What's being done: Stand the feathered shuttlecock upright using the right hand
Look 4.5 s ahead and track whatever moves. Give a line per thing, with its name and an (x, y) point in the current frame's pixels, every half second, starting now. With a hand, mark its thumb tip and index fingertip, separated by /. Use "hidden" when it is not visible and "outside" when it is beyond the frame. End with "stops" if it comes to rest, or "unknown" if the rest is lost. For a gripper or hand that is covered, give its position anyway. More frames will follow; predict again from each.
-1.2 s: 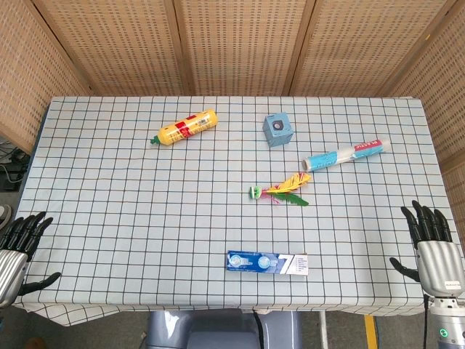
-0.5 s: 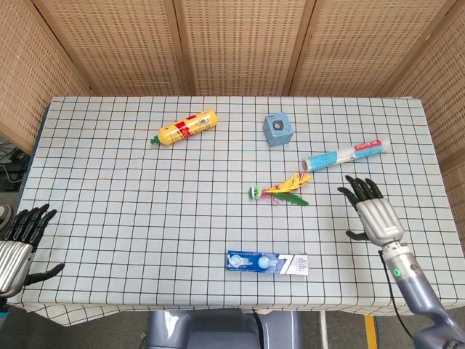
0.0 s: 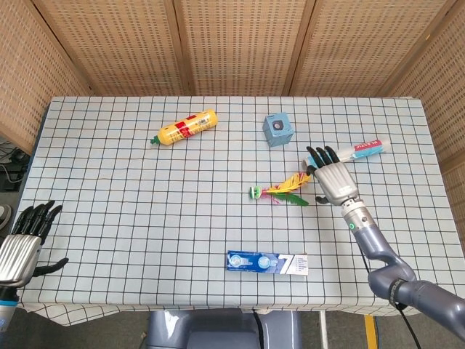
feathered shuttlecock: (280, 190) (280, 190) (280, 190) (280, 190) (276, 187) (271, 184) (267, 183) (262, 189) (259, 193) (261, 189)
right robot hand: (317, 198)/(308, 173) (310, 185)/(305, 172) (302, 185)/(297, 175) (302, 182)/(298, 175) (296, 179)/(292, 172) (285, 178)/(281, 171) (273, 179)/(267, 173) (265, 181)/(260, 175) (252, 184)/(232, 166) (260, 175)/(233, 146)

